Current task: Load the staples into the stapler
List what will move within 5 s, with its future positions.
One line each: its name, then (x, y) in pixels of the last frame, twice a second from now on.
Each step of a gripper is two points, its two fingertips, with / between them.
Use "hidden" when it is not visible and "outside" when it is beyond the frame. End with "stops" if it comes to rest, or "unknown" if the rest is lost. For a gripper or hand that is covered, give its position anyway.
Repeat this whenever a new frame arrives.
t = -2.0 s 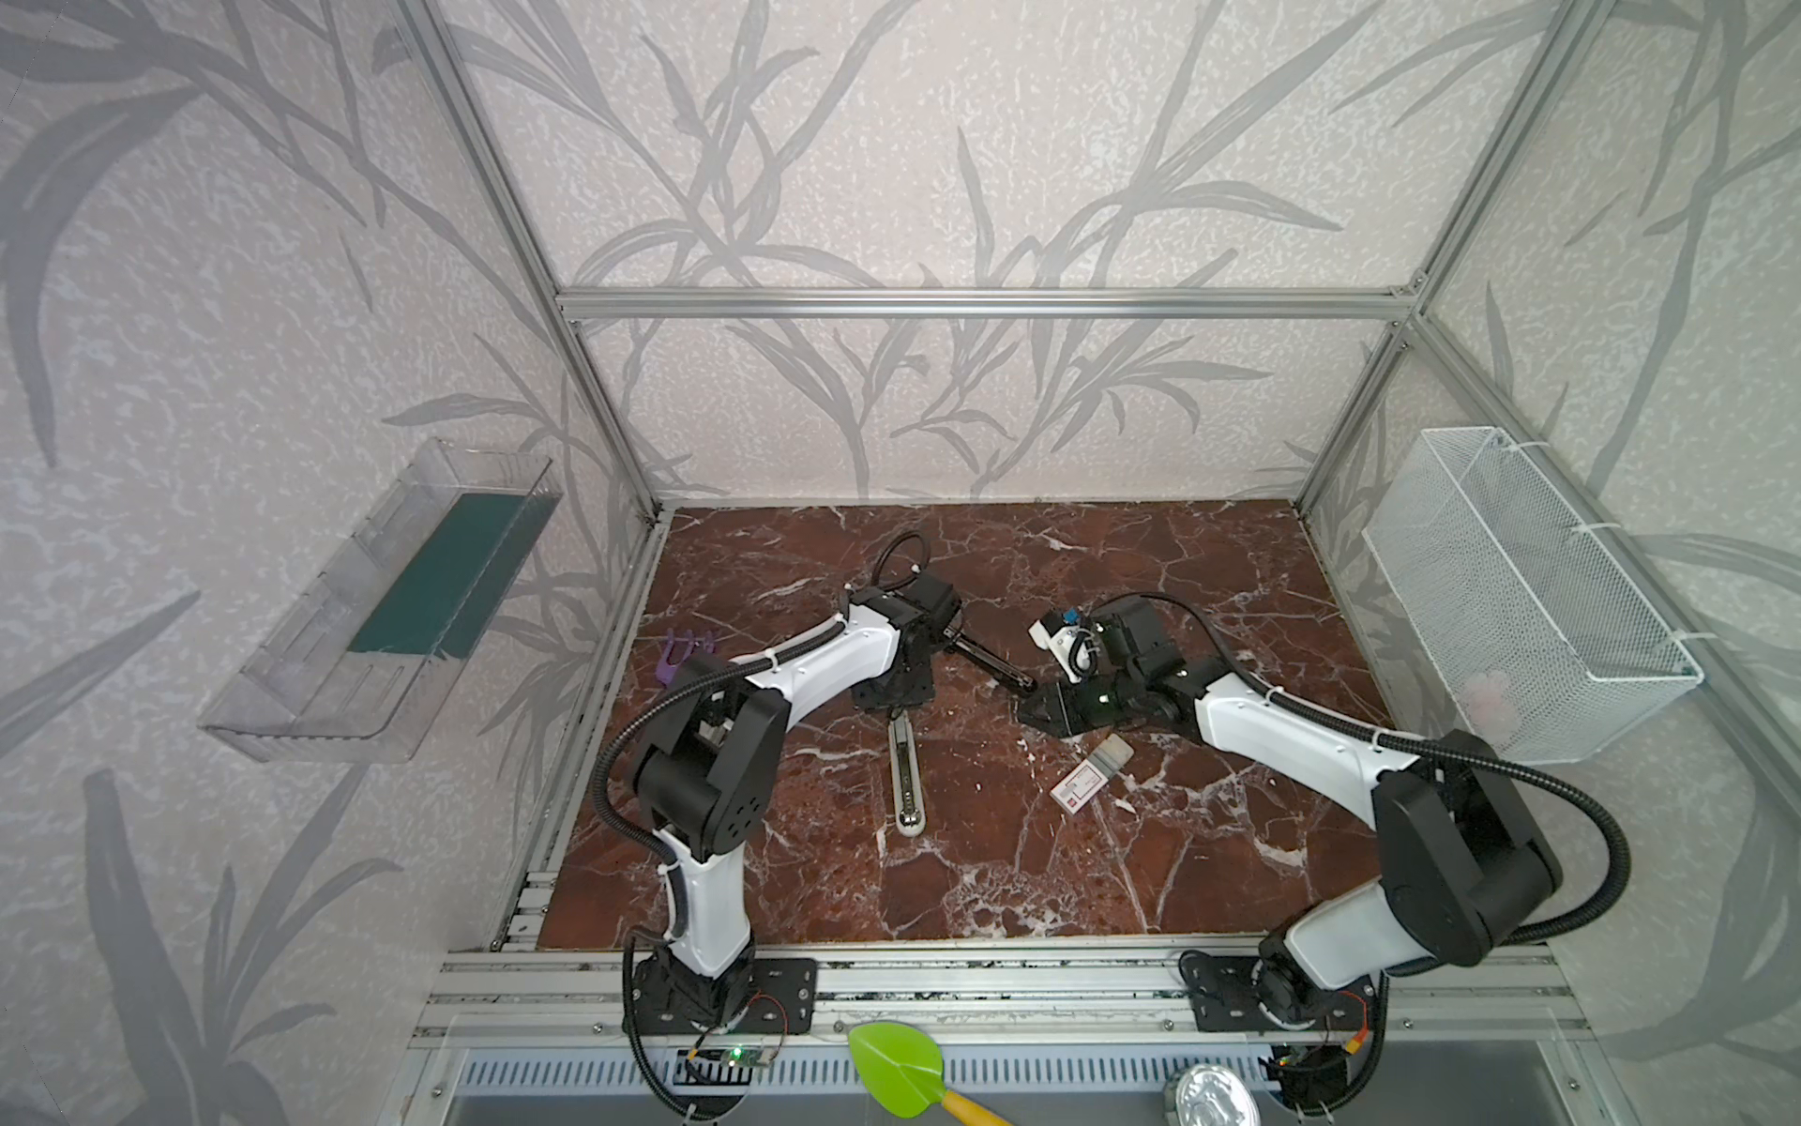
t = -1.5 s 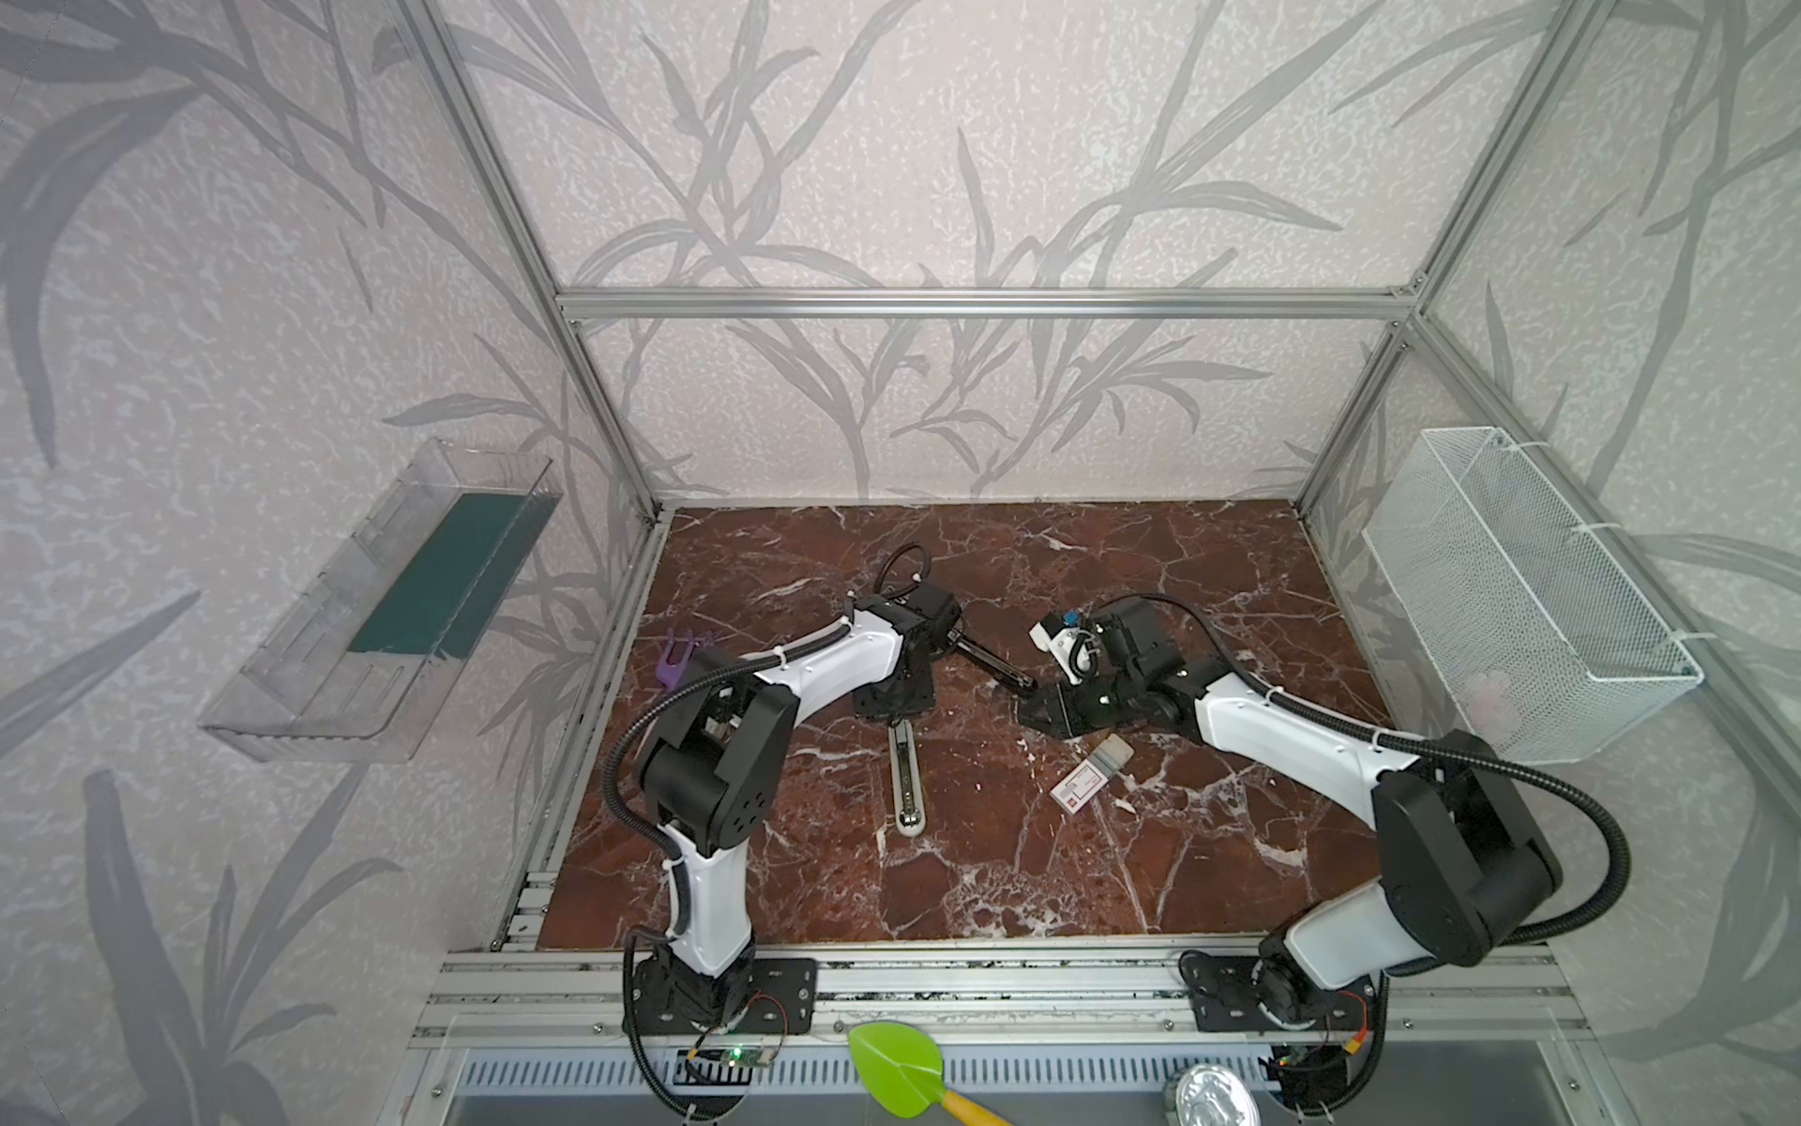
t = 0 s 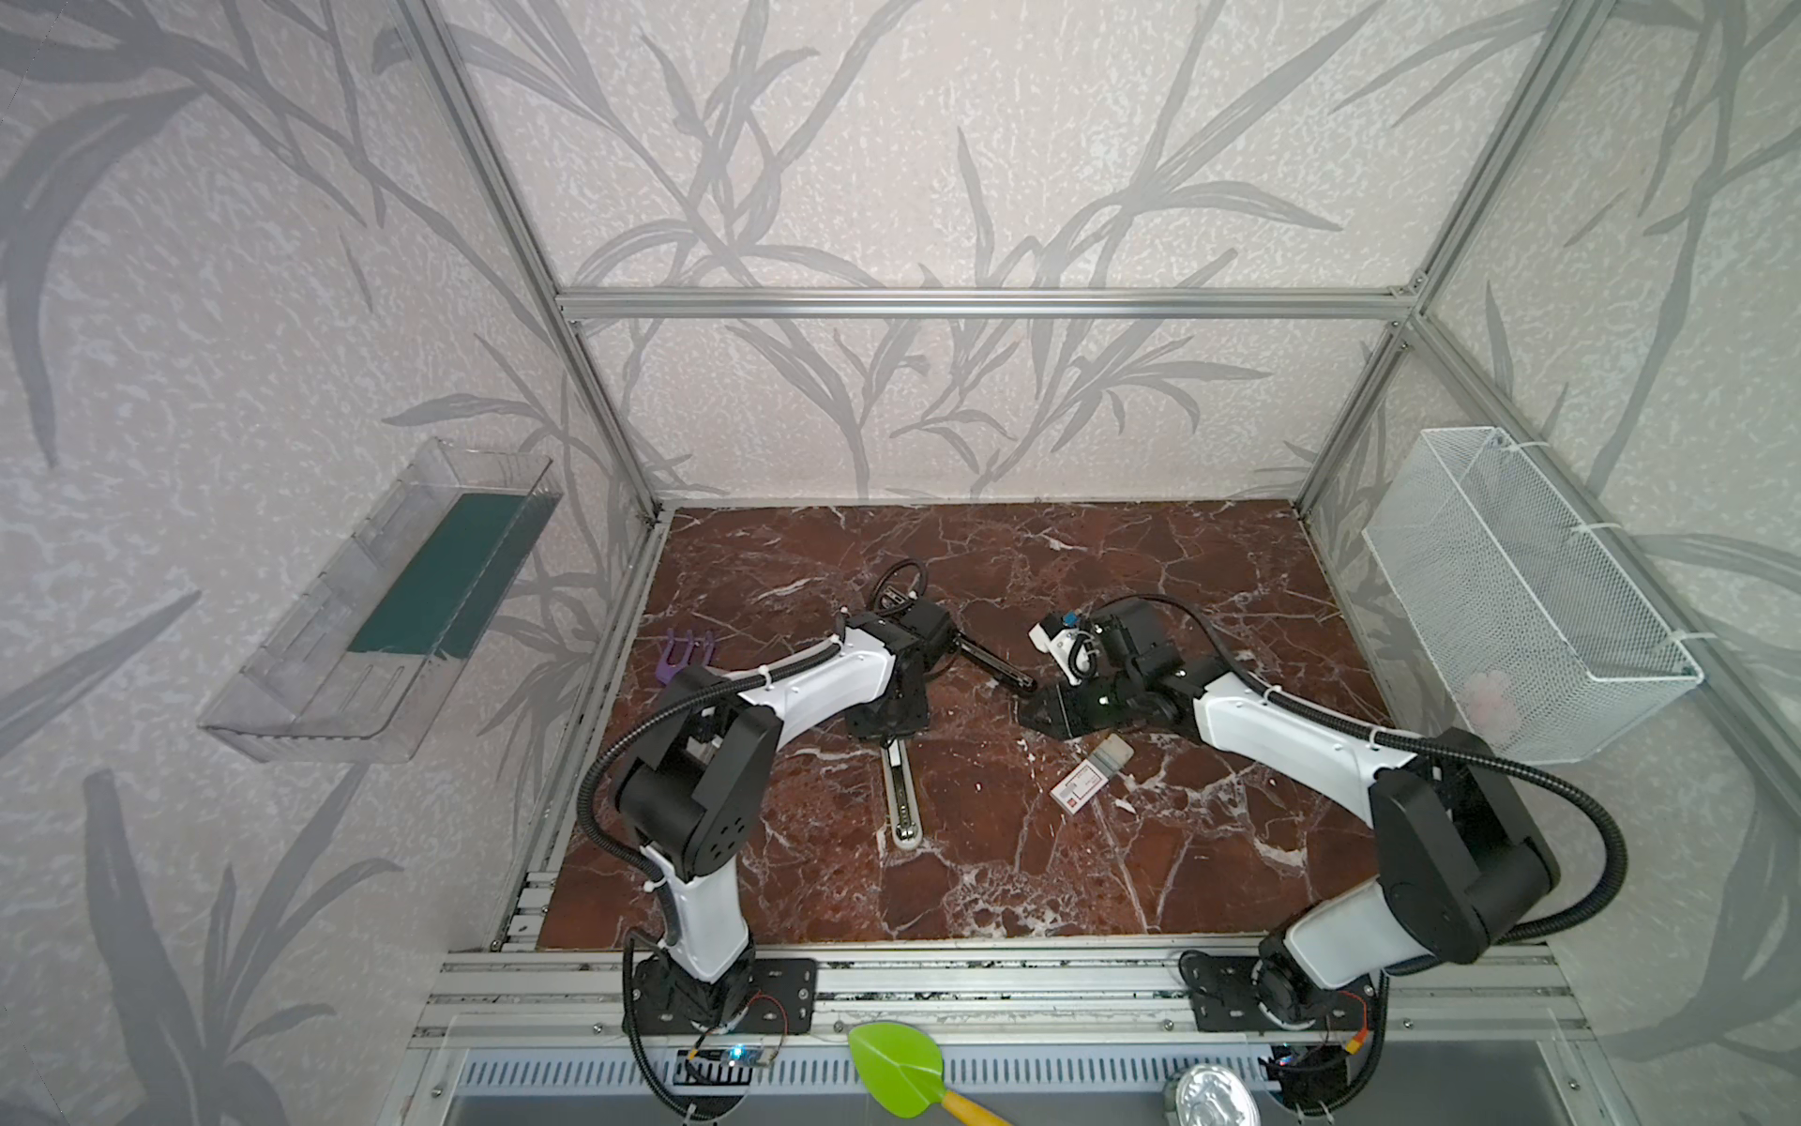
left gripper: (886, 732)/(895, 732) (886, 736)/(895, 736) (886, 740)/(895, 740) (886, 746)/(895, 746) (881, 743)/(895, 743) (829, 748)/(846, 740) (788, 751)/(808, 737) (789, 748)/(811, 734) (796, 746)/(818, 732) (794, 741)/(815, 725) (796, 726)/(808, 704)
right gripper: (1022, 718)/(1022, 707) (1022, 718)/(1022, 707) (1022, 718)/(1022, 707) (1022, 718)/(1022, 707) (1022, 718)/(1022, 707) (965, 769)/(956, 755) (918, 812)/(901, 796) (926, 813)/(904, 796) (951, 784)/(941, 764) (942, 771)/(944, 750) (937, 768)/(946, 749)

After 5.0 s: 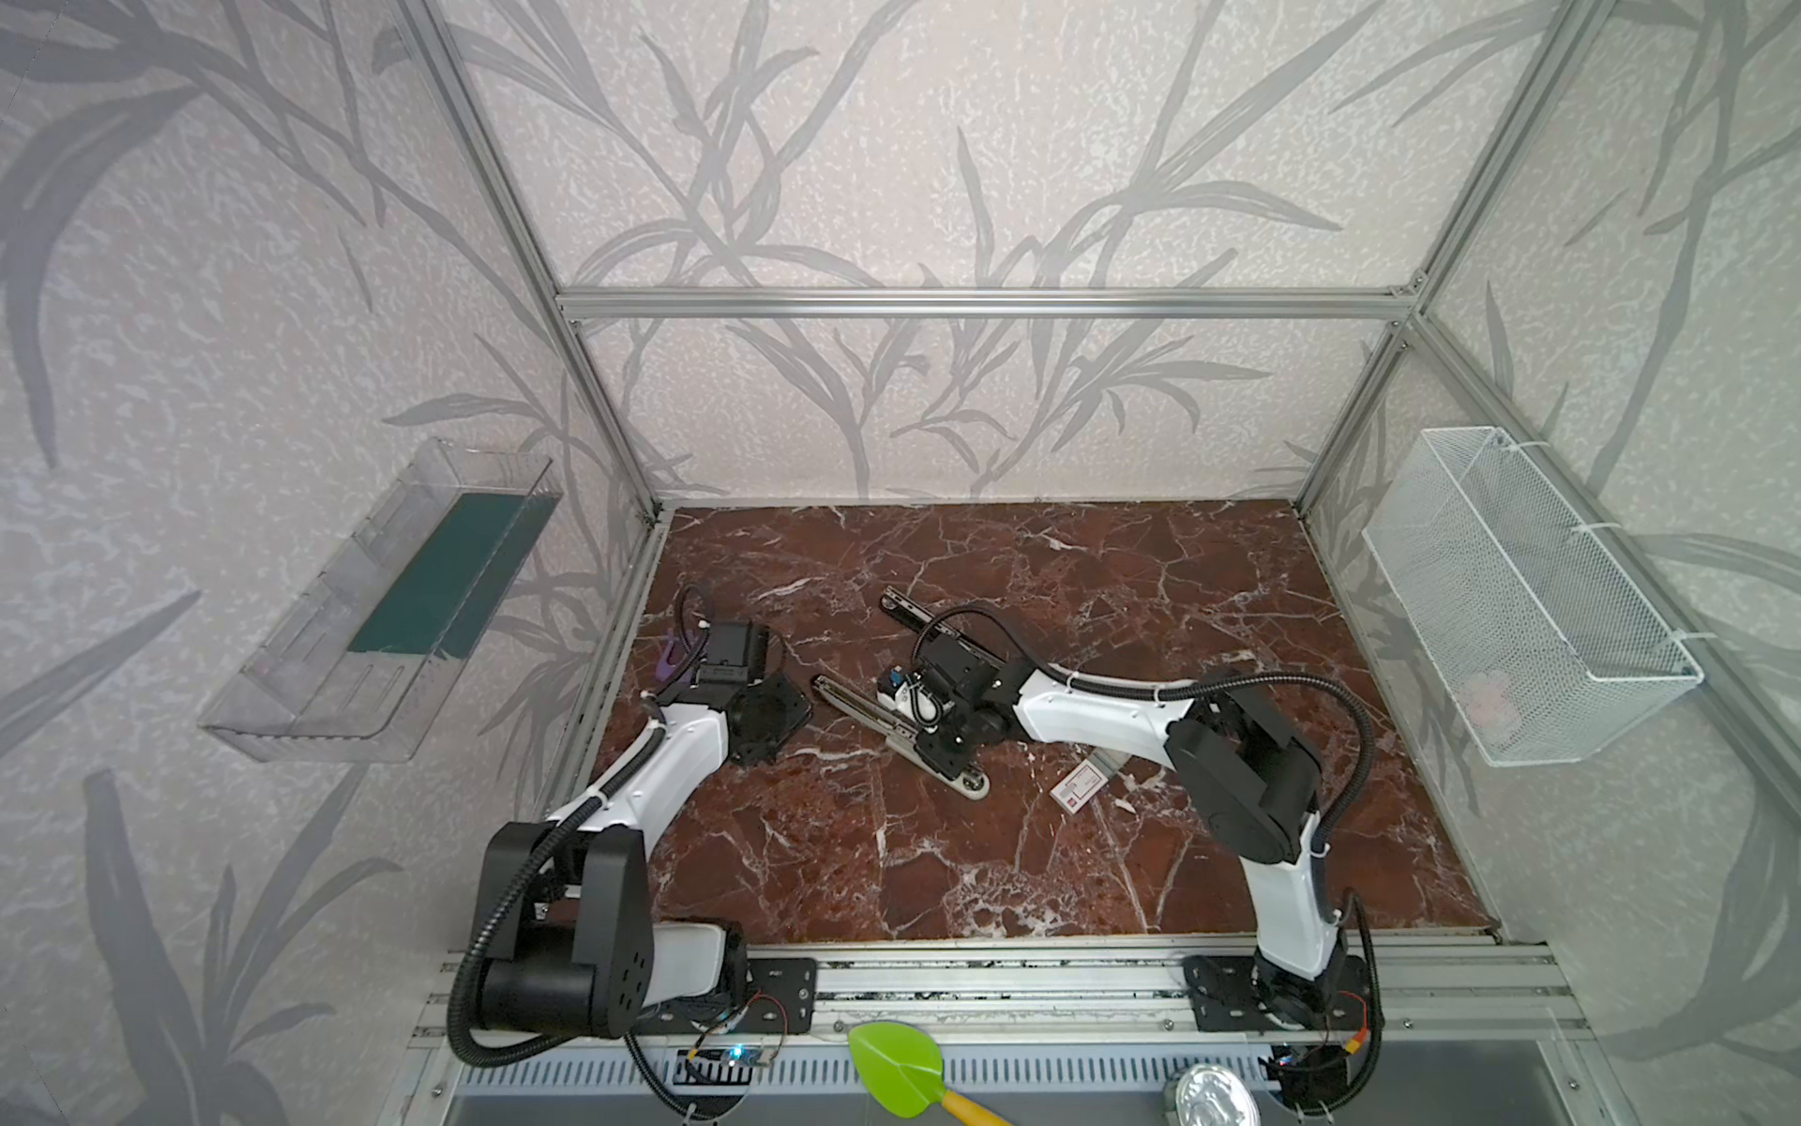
beige stapler: (903, 738) (909, 748) (913, 752) (916, 748) (914, 745) (908, 743) (902, 741) (900, 750) (900, 761) (906, 771) (929, 777)
left gripper: (796, 726)/(808, 704) (810, 712)/(820, 682) (819, 708)/(828, 673) (818, 708)/(830, 676) (815, 703)/(830, 675) (814, 697)/(829, 669) (814, 691)/(828, 663) (832, 716)/(844, 691) (855, 749)/(865, 727) (895, 774)/(903, 754) (985, 780)/(974, 754)
right gripper: (937, 768)/(946, 749) (943, 783)/(952, 761) (949, 790)/(957, 767) (954, 791)/(963, 768) (951, 789)/(960, 767) (942, 786)/(952, 764) (933, 783)/(944, 761) (958, 778)/(960, 753) (991, 772)/(981, 745) (1030, 768)/(1013, 738) (1061, 771)/(1041, 738)

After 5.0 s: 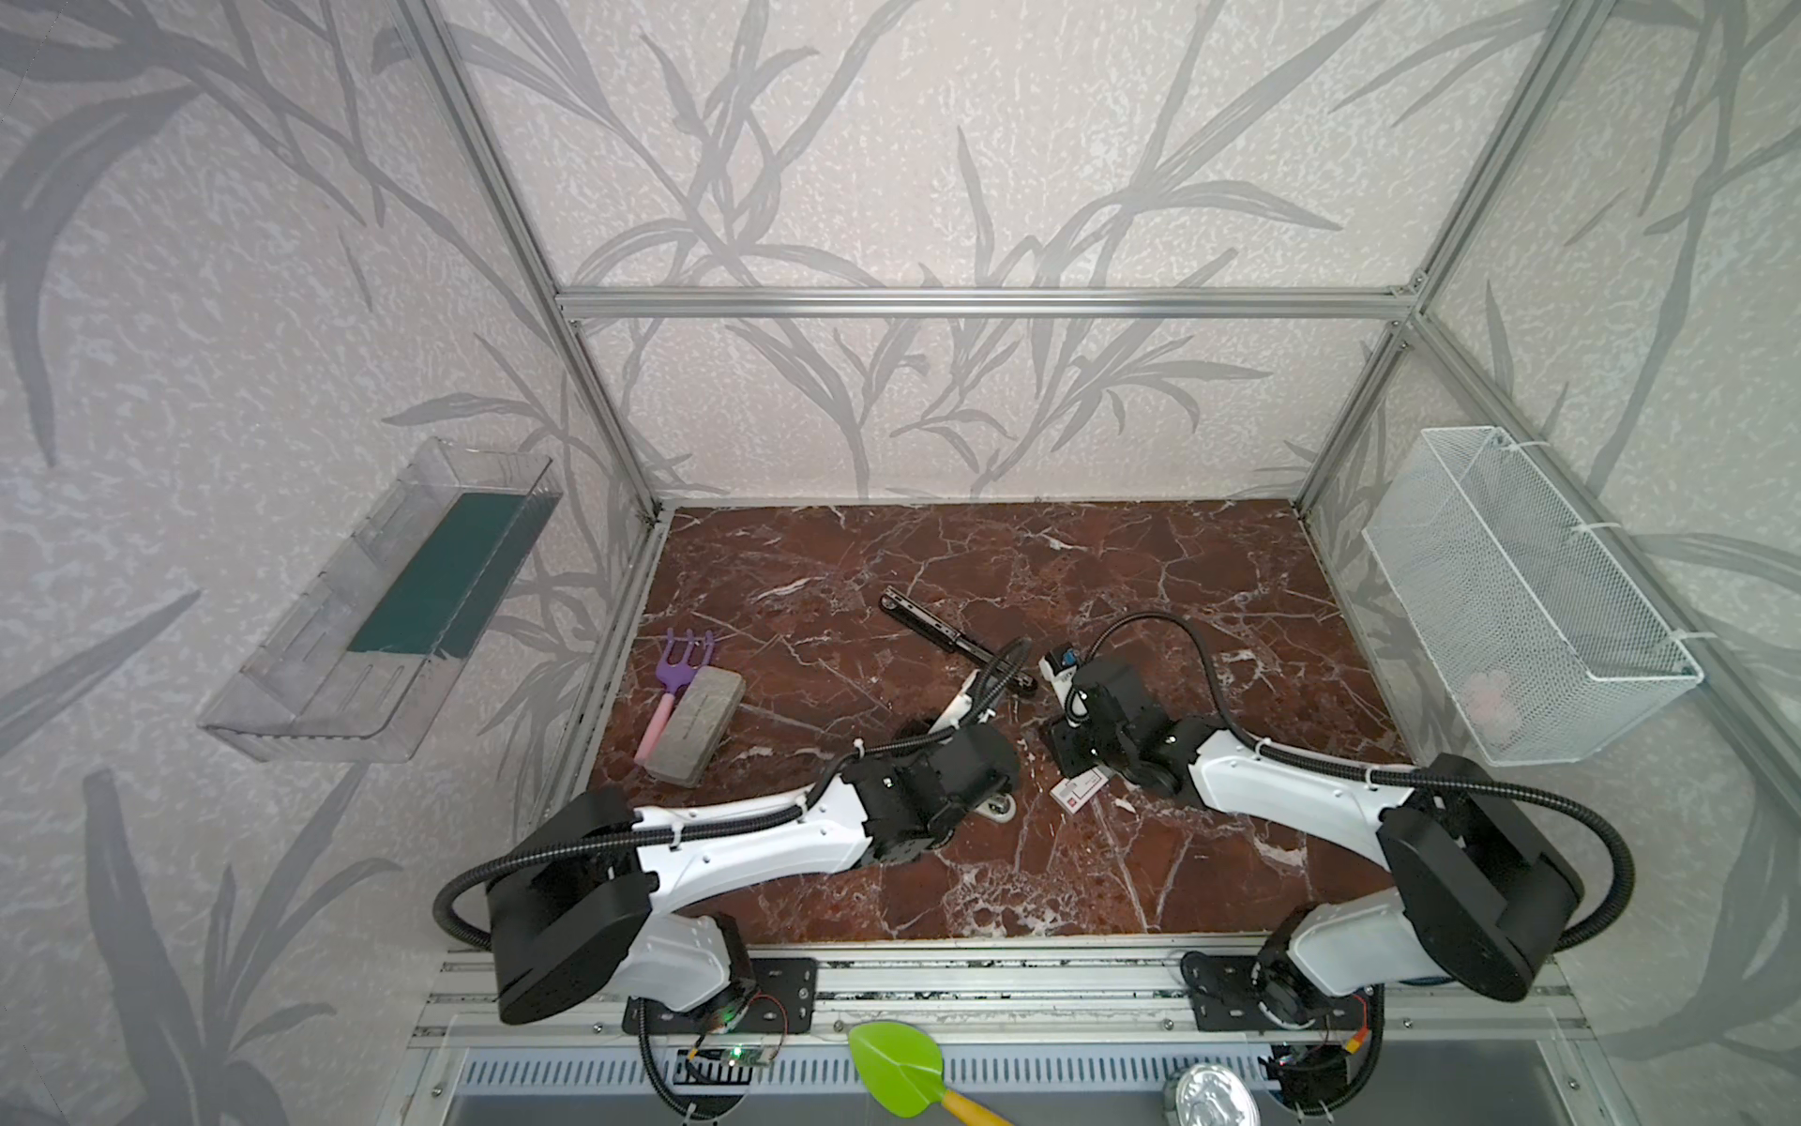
beige stapler: (929, 777) hidden hidden (926, 746) (919, 748) (917, 749) (926, 758) (924, 758) (880, 727) (847, 702) (847, 701)
left gripper: (985, 780)/(974, 754) (971, 763)/(951, 732) (962, 753)/(945, 720) (953, 742)/(938, 709) (953, 747)/(942, 713) (958, 753)/(947, 720) (915, 763)/(926, 736) (867, 752)/(882, 727) (834, 733)/(850, 709) (812, 715)/(829, 694) (833, 662)/(850, 644)
right gripper: (1061, 771)/(1041, 738) (1078, 811)/(1061, 783) (1079, 822)/(1060, 794) (1080, 834)/(1058, 806) (1081, 836)/(1058, 808) (1078, 834)/(1058, 806) (1030, 815)/(1009, 789) (974, 790)/(956, 763) (908, 750)/(891, 722) (879, 716)/(862, 690) (944, 718)/(929, 694)

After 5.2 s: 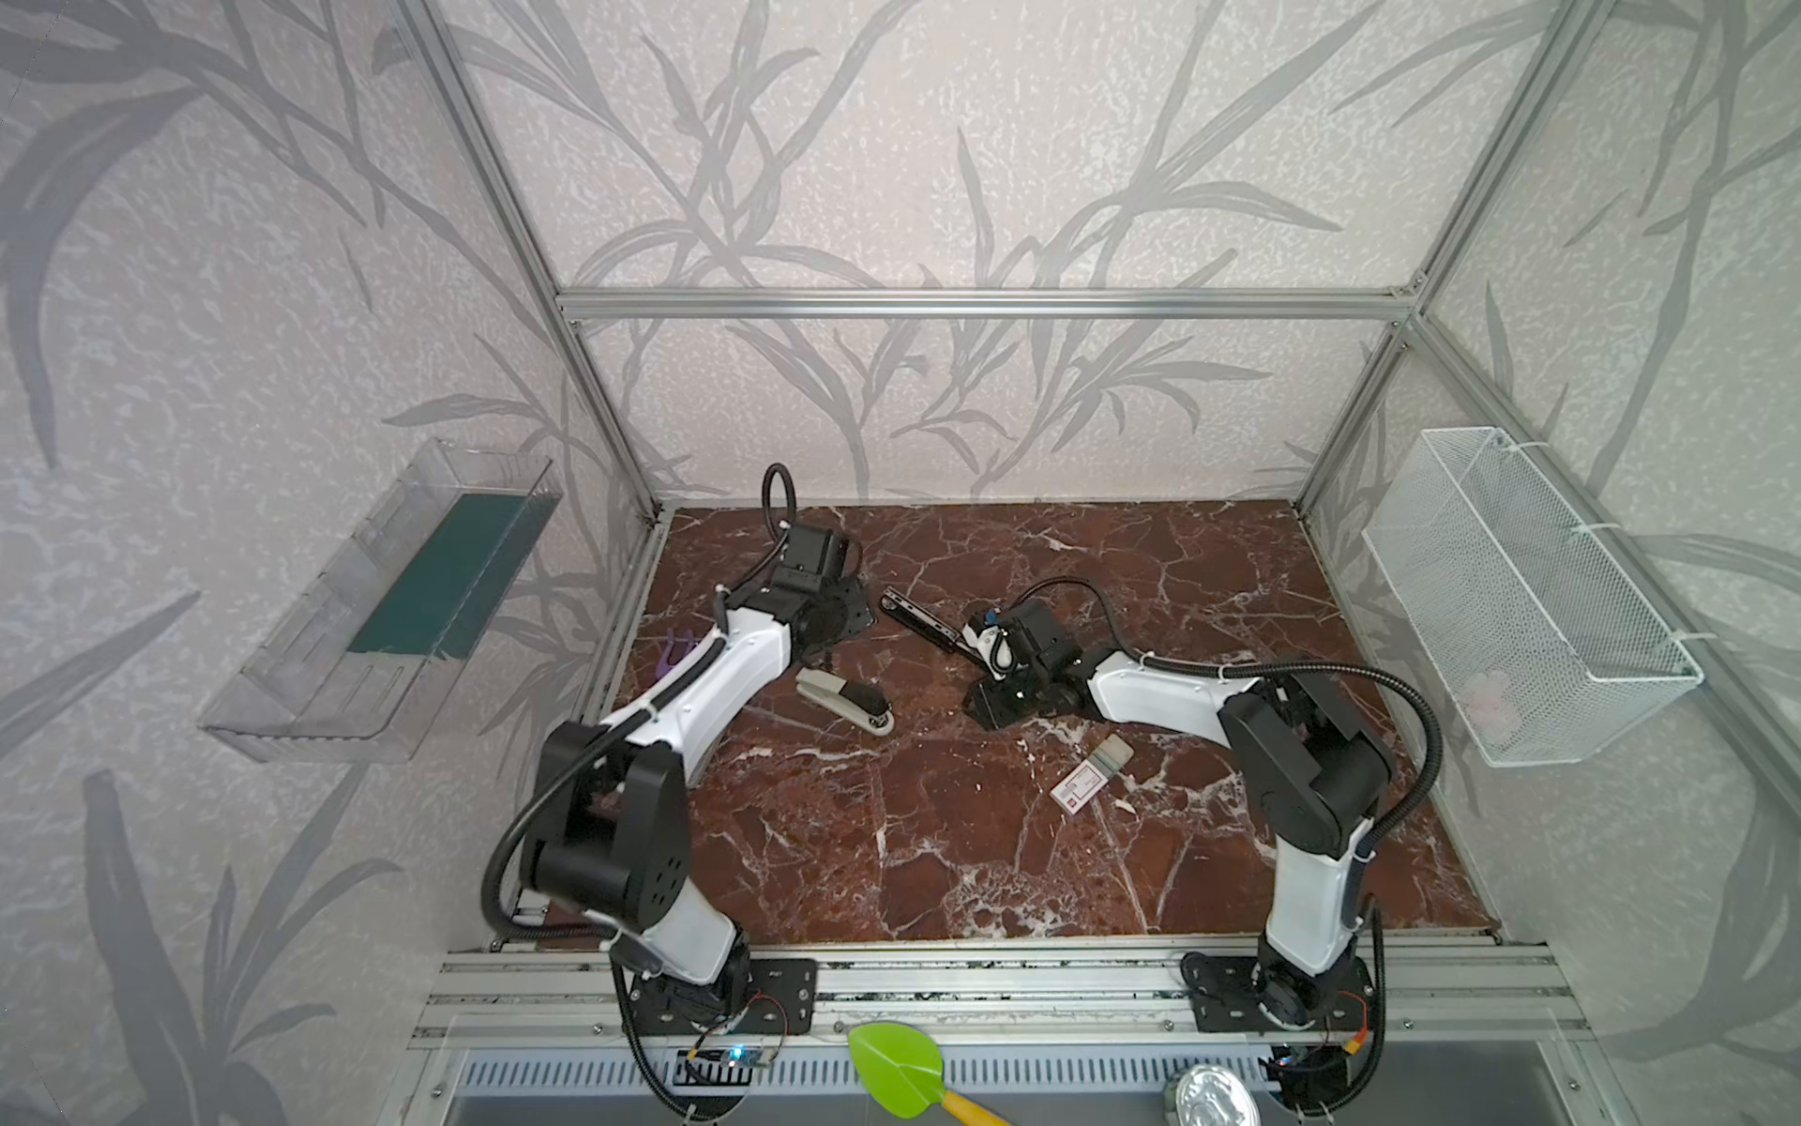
black stapler: (957, 642) (957, 642) (957, 644) (973, 661) (994, 682) (1010, 698) stops
left gripper: (850, 631)/(867, 614) (881, 574)/(906, 560) (883, 605)/(908, 595) (916, 652)/(938, 642) (956, 704)/(973, 692) (984, 744)/(997, 729) (965, 735)/(974, 715) (965, 729)/(974, 712) stops
right gripper: (979, 723)/(965, 701) (985, 715)/(971, 692) (1004, 703)/(990, 681) (1014, 696)/(1000, 674) (1021, 689)/(1009, 669) (1043, 692)/(1031, 673) (1120, 735)/(1106, 718) (1123, 760)/(1109, 749) stops

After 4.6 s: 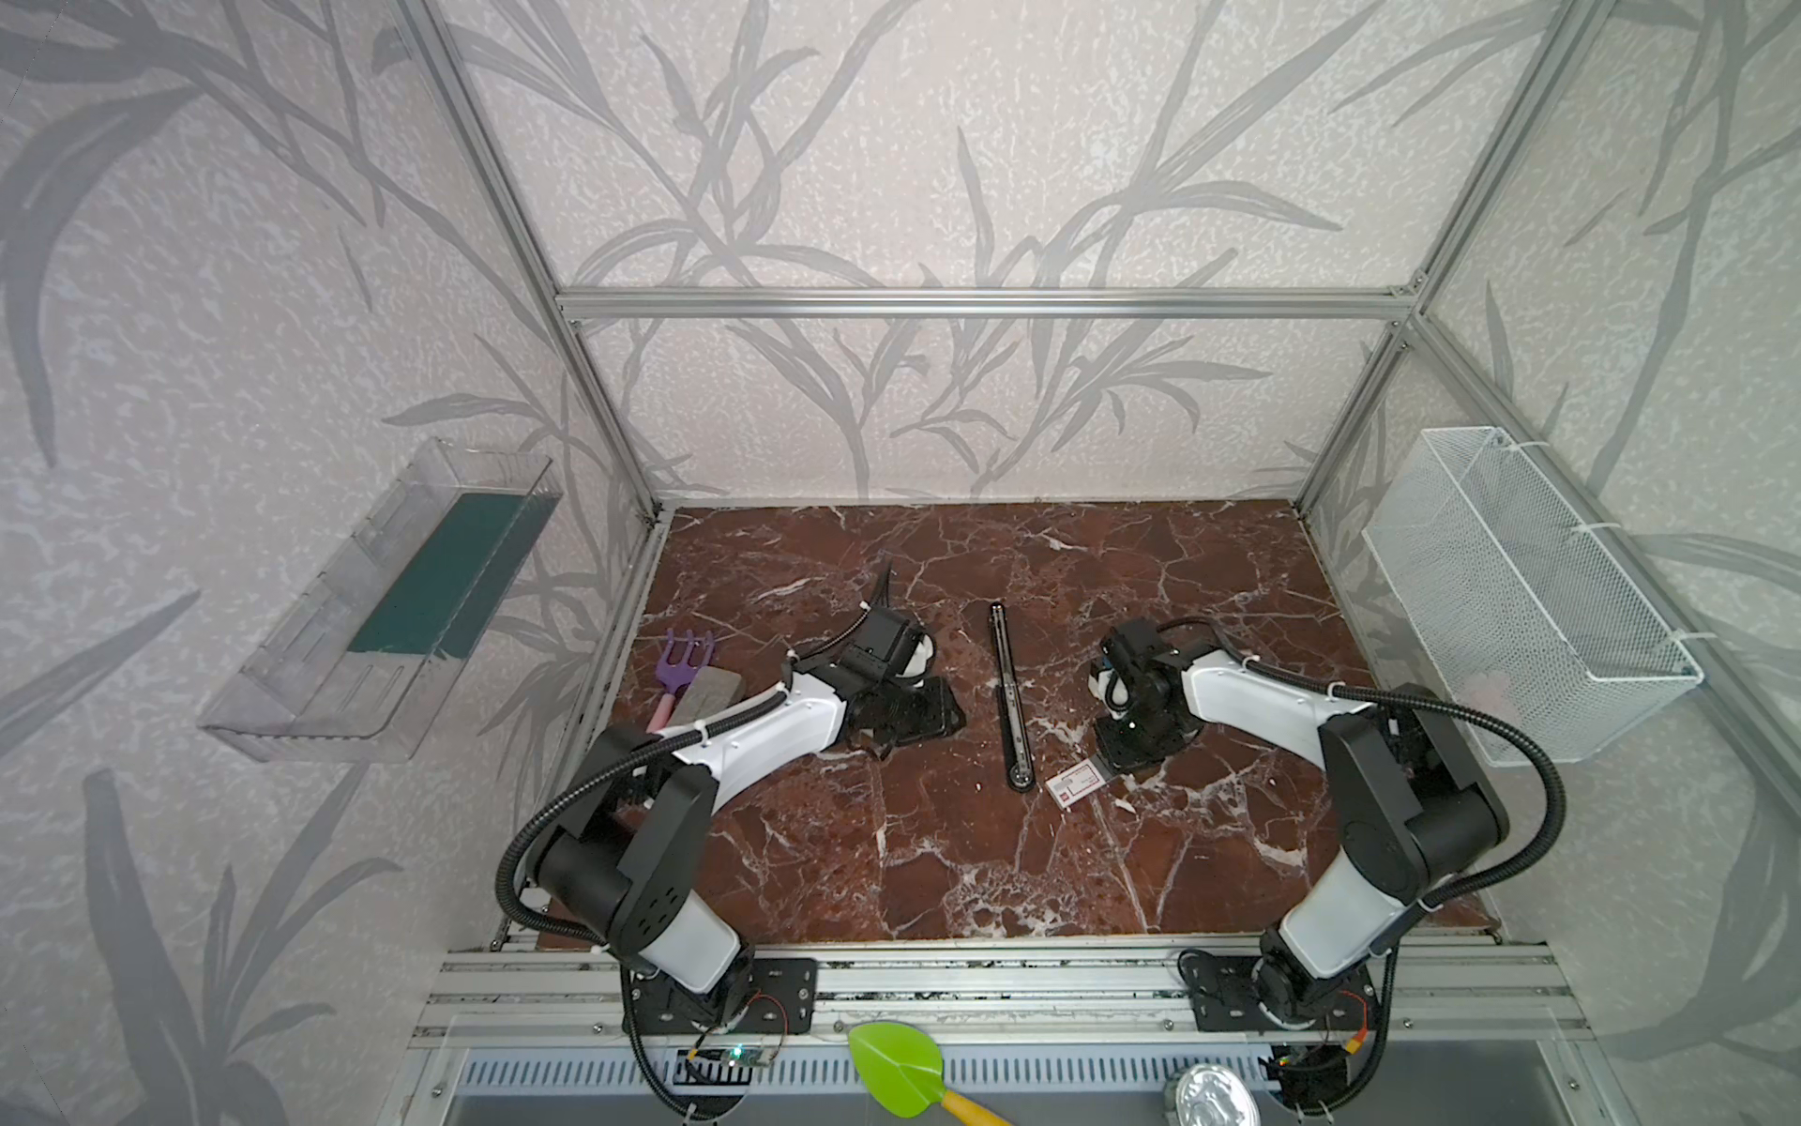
silver staple strip: hidden hidden (1064, 692) (1011, 661) (1000, 649) (993, 656) (991, 657) (991, 662) (977, 672) (957, 678) hidden
left gripper: (954, 729)/(962, 709) (954, 721)/(962, 704) (968, 670)/(974, 659) (982, 644)/(991, 623) (983, 641)/(991, 616) (988, 647)/(993, 629) (988, 648)/(993, 635) (991, 650)/(993, 642) (976, 662)/(980, 653) (948, 671)/(954, 663) (950, 679)/(956, 672)
right gripper: (1120, 771)/(1109, 763) (1114, 766)/(1109, 760) (1064, 695)/(1064, 687) (1014, 667)/(1014, 659) (1003, 657)/(1003, 649) (996, 662)/(996, 653) (996, 662)/(996, 653) (996, 664)/(996, 650) (1028, 680)/(1025, 665) (1032, 720)/(1026, 705) (1019, 740)/(1012, 725)

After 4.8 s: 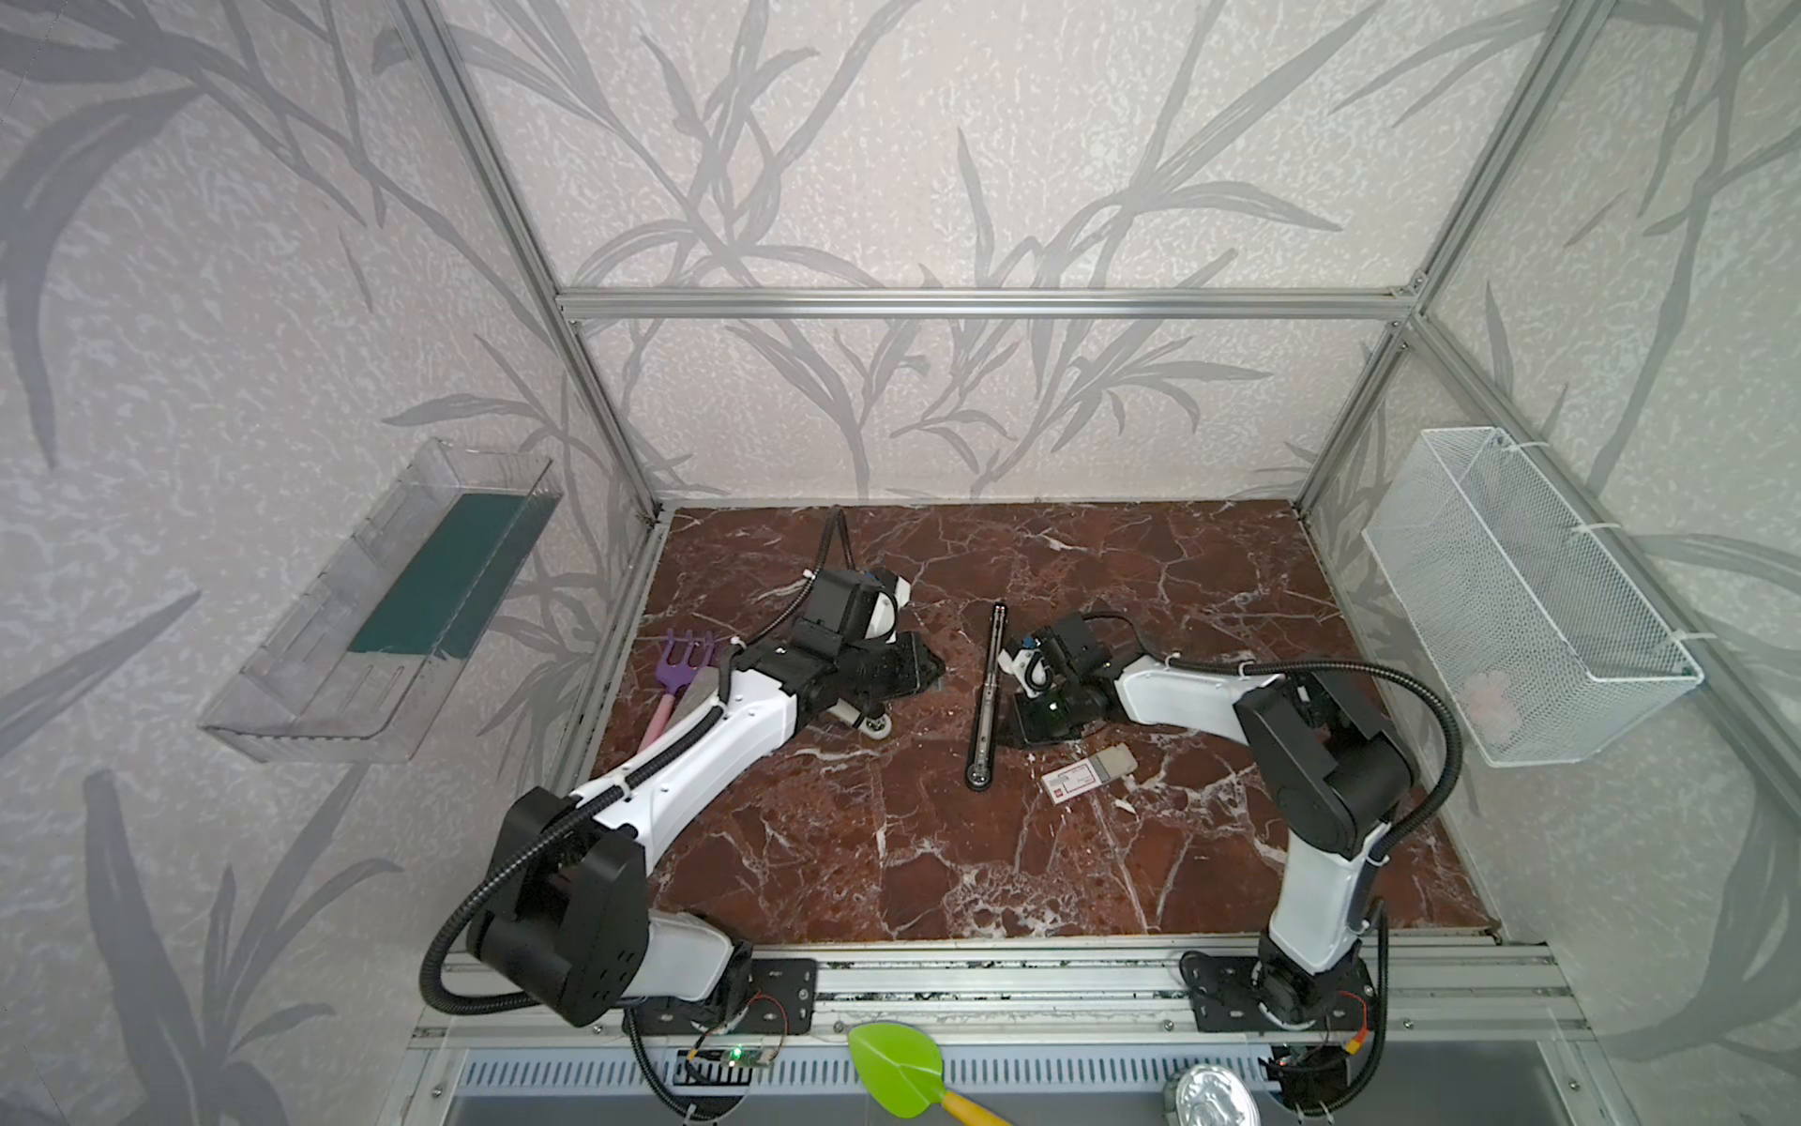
left gripper: (940, 673)/(946, 664) (964, 689)/(972, 684) (979, 697)/(988, 695) (979, 695)/(988, 695) (979, 695)/(988, 695) (979, 695)/(988, 695) (979, 695)/(988, 695) (976, 699)/(988, 698) (959, 717)/(974, 714) (942, 735)/(960, 730) (912, 759)/(933, 753)
right gripper: (1005, 740)/(999, 723) (1040, 740)/(1032, 727) (1065, 742)/(1058, 730) (1073, 743)/(1067, 732) (1077, 743)/(1071, 732) (1078, 743)/(1072, 732) (1078, 740)/(1072, 729) (1073, 734)/(1067, 722) (1050, 715)/(1044, 703) (1026, 696)/(1021, 683) (994, 680)/(988, 665)

